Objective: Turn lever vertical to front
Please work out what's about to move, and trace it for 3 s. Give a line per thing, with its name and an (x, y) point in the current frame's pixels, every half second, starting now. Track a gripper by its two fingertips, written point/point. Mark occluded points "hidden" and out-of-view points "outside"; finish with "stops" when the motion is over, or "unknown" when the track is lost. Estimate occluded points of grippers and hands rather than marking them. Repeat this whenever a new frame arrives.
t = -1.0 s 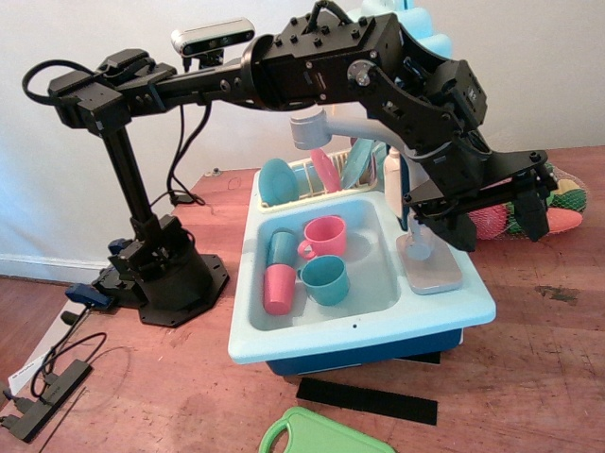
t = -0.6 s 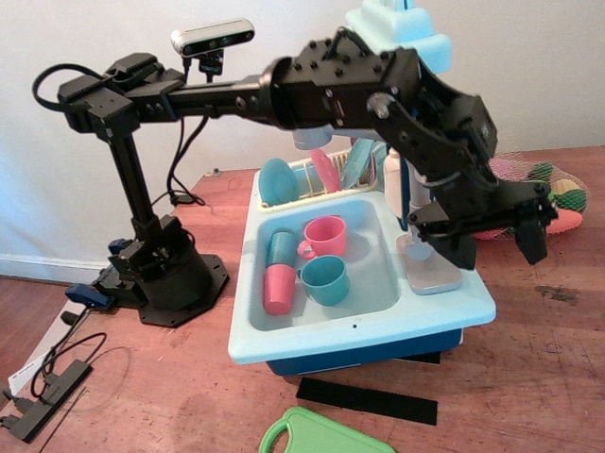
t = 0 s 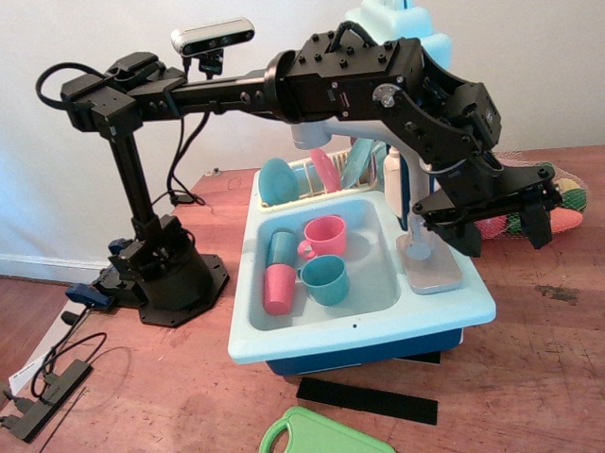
gray faucet lever: (415, 232) (409, 234) (401, 238) (392, 246) stops
black robot gripper: (475, 256)/(539, 247) (442, 242)/(498, 233) (400, 233)/(448, 223) (373, 244)/(414, 235) (340, 257)/(376, 251) (282, 251)/(314, 247) (270, 250)/(302, 246)

